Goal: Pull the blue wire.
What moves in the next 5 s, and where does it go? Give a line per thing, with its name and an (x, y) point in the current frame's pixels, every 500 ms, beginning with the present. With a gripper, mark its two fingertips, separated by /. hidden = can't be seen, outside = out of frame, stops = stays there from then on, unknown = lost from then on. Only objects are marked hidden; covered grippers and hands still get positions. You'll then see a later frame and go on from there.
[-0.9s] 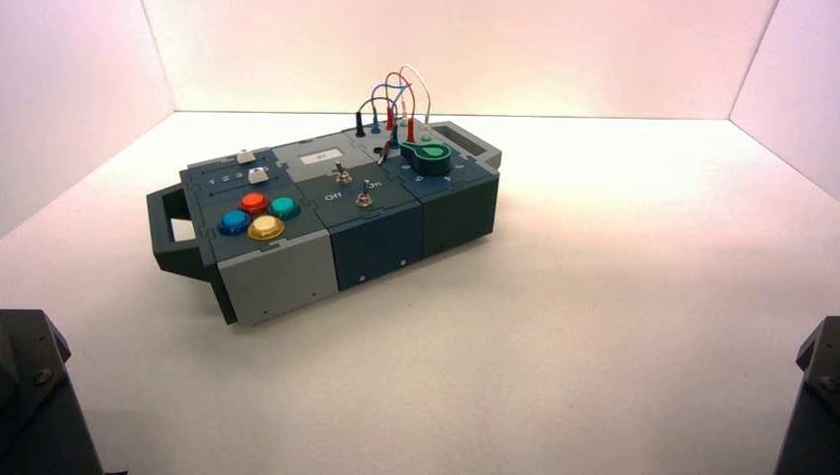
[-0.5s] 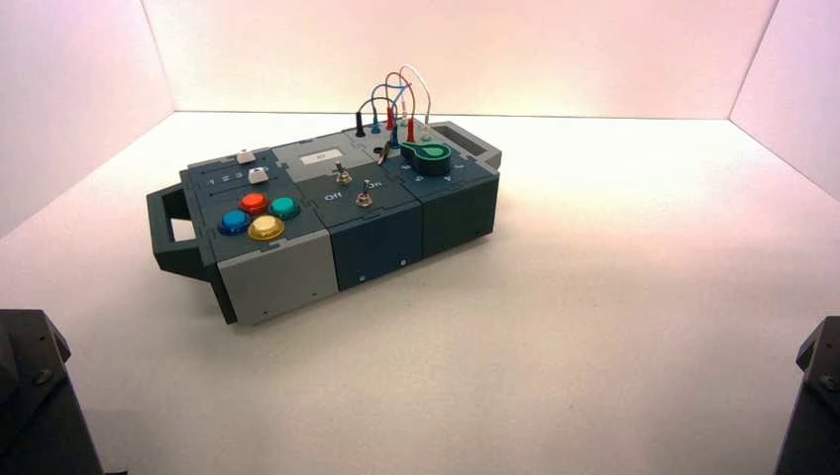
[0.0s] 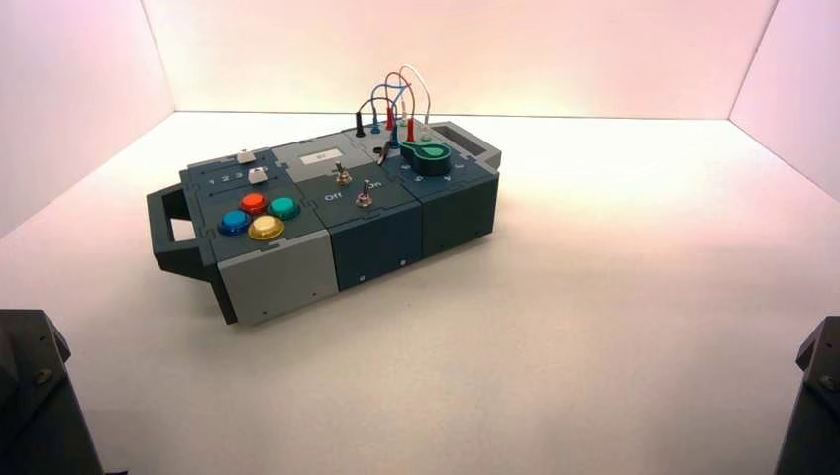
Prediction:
robot's left gripper: outside outside (337, 47)/(385, 52) (351, 91)/(395, 103) (356, 105)/(405, 121) (375, 110)/(422, 126) (369, 107)/(415, 121) (377, 108)/(421, 121) (381, 126)/(425, 141) (393, 125)/(421, 135) (397, 128)/(403, 130)

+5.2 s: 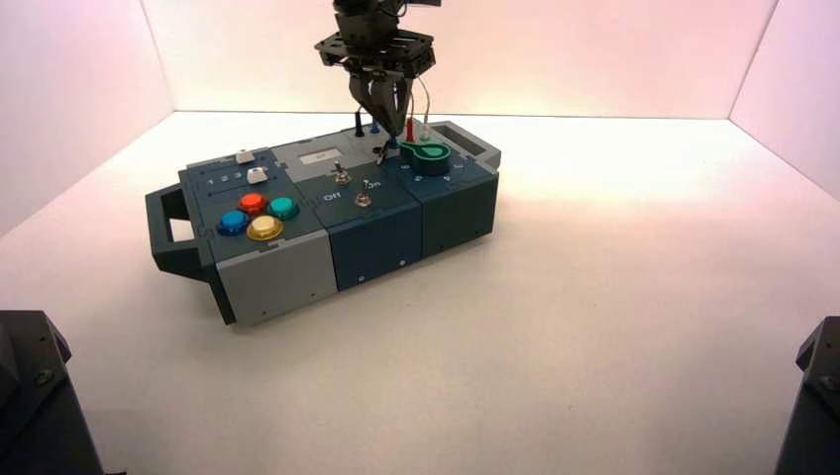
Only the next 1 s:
robot's left gripper: (397, 127)/(404, 129) (395, 92)/(402, 93) (395, 91)/(402, 92)

